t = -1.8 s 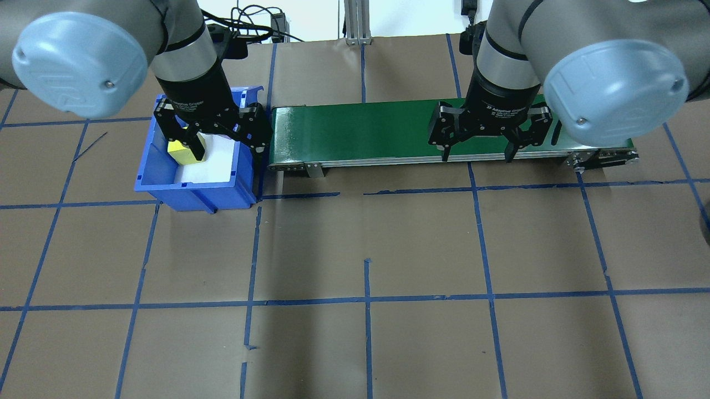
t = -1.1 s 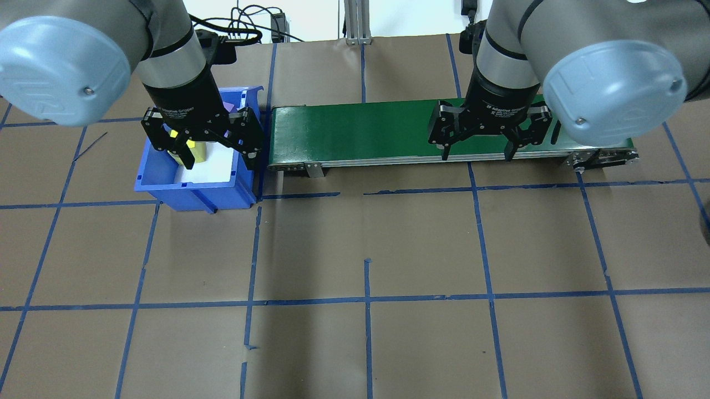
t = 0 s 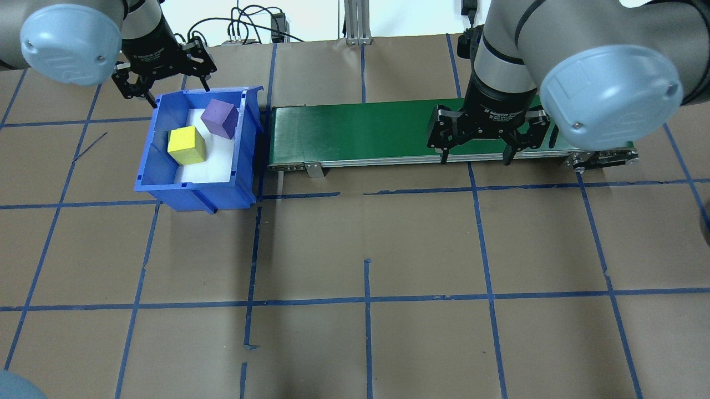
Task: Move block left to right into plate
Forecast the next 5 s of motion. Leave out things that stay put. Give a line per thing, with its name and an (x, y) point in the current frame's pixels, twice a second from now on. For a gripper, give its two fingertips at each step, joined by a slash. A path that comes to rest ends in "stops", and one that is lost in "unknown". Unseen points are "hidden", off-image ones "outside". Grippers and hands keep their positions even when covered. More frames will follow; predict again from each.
purple block: (220, 119) (220, 119) (220, 119) (220, 119) (220, 119) (221, 120) (209, 101) (236, 89) (279, 99) (301, 117) (310, 125)
robot's left gripper: (157, 104)/(206, 89) (176, 106)/(212, 80) (187, 109)/(210, 78) (203, 121)/(222, 90) (210, 132)/(227, 104) (218, 125)/(223, 116) (204, 102)/(210, 93) (205, 76)/(212, 67) (278, 100)/(288, 92) (288, 123)/(316, 111) (280, 123)/(320, 111)

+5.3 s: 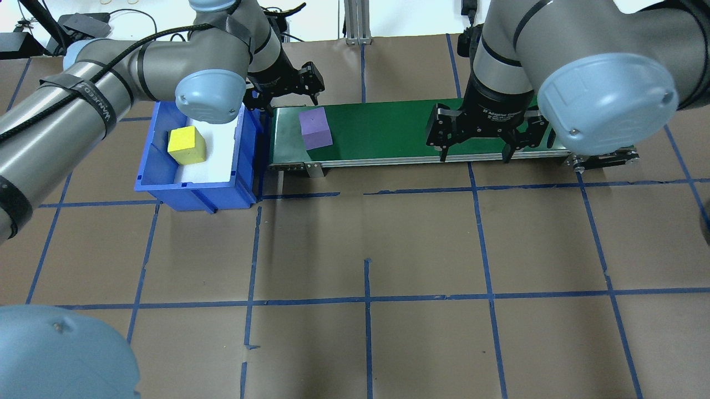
purple block: (315, 127) (329, 127) (344, 126) (357, 126) (375, 125) (390, 124) (404, 124) (417, 124) (433, 123) (449, 122) (465, 121)
yellow block: (186, 145) (186, 145) (186, 145) (186, 145) (186, 145) (186, 145) (187, 144) (185, 138) (200, 105) (243, 85) (295, 111)
robot's left gripper: (273, 113)/(314, 102) (189, 108)/(232, 91) (154, 133)/(187, 102) (162, 140)/(172, 103) (181, 144)/(175, 110) (189, 155)/(184, 124) (189, 145)/(188, 141) (185, 135)/(185, 131) (184, 94)/(184, 92) (249, 72)/(249, 71) (292, 112)/(295, 98)
robot's right gripper: (444, 156)/(502, 158) (445, 156)/(503, 158) (444, 156)/(502, 158) (444, 157)/(502, 159) (444, 157)/(502, 159) (444, 156)/(502, 158) (444, 156)/(502, 158) (444, 156)/(502, 158) (445, 156)/(503, 158) (448, 152)/(506, 154) (501, 126)/(559, 129)

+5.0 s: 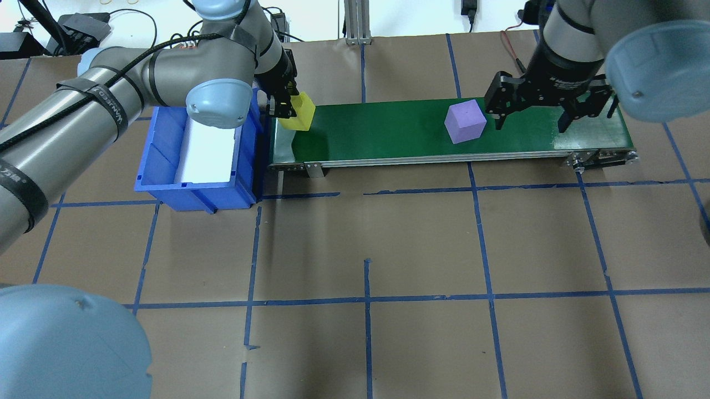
purple block: (465, 121) (479, 120) (495, 119) (510, 119) (524, 118) (540, 117) (551, 117) (557, 117) (559, 124) (570, 124) (578, 123)
yellow block: (295, 111) (292, 123) (303, 123) (318, 123) (332, 122) (347, 121) (360, 121) (372, 121) (391, 120) (406, 118) (421, 117)
robot's left gripper: (292, 112)/(295, 97) (286, 135)/(294, 98) (279, 126)/(290, 88) (239, 121)/(267, 87) (131, 126)/(185, 107) (113, 152)/(172, 144) (117, 160)/(175, 154) (122, 168)/(179, 160) (122, 168)/(180, 160) (123, 167)/(180, 159) (130, 152)/(187, 143)
robot's right gripper: (499, 126)/(557, 129) (579, 119)/(633, 114) (573, 111)/(618, 106) (564, 114)/(605, 107) (548, 119)/(585, 113) (546, 112)/(580, 103) (545, 109)/(579, 100) (546, 110)/(581, 103) (544, 122)/(574, 116) (559, 131)/(569, 129) (570, 127)/(580, 125)

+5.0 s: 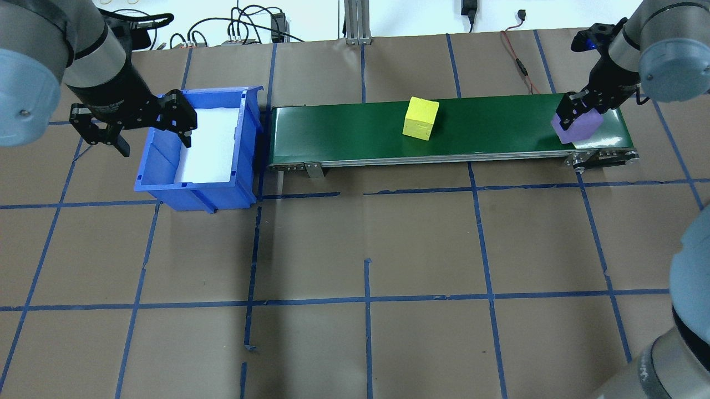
purple block: (577, 123) (642, 125) hidden hidden hidden hidden hidden hidden hidden hidden hidden
yellow block: (420, 117) (435, 117) (450, 116) (464, 116) (478, 115) (492, 115) (506, 114) (520, 114) (533, 113) (545, 113) (558, 112)
robot's left gripper: (130, 152)/(187, 144) (143, 140)/(199, 132) (147, 144)/(202, 136) (148, 145)/(203, 137) (148, 146)/(204, 137) (149, 146)/(204, 137) (148, 147)/(204, 138) (148, 147)/(204, 138) stops
robot's right gripper: (569, 128)/(579, 125) (654, 138)/(667, 135) outside outside outside outside (679, 130)/outside (585, 104)/(626, 110) (549, 93)/(585, 105) (541, 94)/(574, 108) (543, 103)/(568, 112)

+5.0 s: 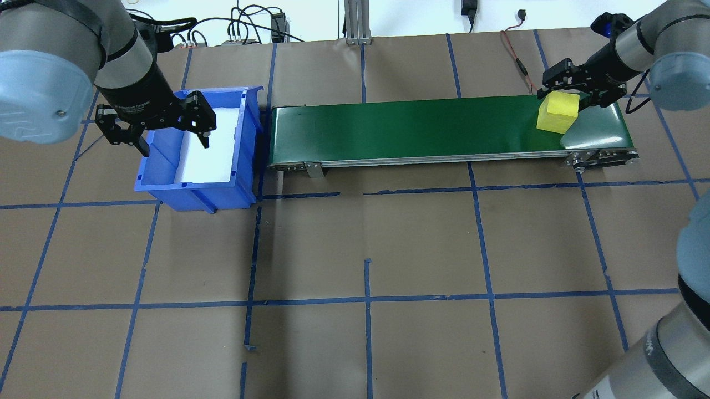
yellow block: (558, 112) (574, 114) (617, 126) (699, 187) hidden hidden hidden hidden hidden hidden hidden
robot's right gripper: (542, 103)/(568, 112) (559, 112)/(575, 115) (608, 127)/(626, 127) outside outside outside outside outside outside outside outside

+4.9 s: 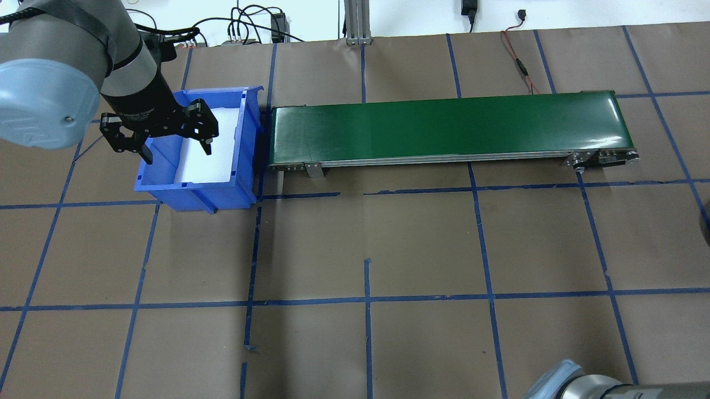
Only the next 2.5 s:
robot's left gripper: (153, 159)/(207, 150) (147, 151)/(202, 143) (138, 130)/(197, 123) (156, 133)/(216, 130) (169, 135)/(229, 136) (167, 140)/(227, 137)
robot's right gripper: outside (672, 148)/outside (561, 121)/(620, 113) (478, 141)/(533, 130) (459, 138)/(515, 133) (455, 131)/(513, 129)

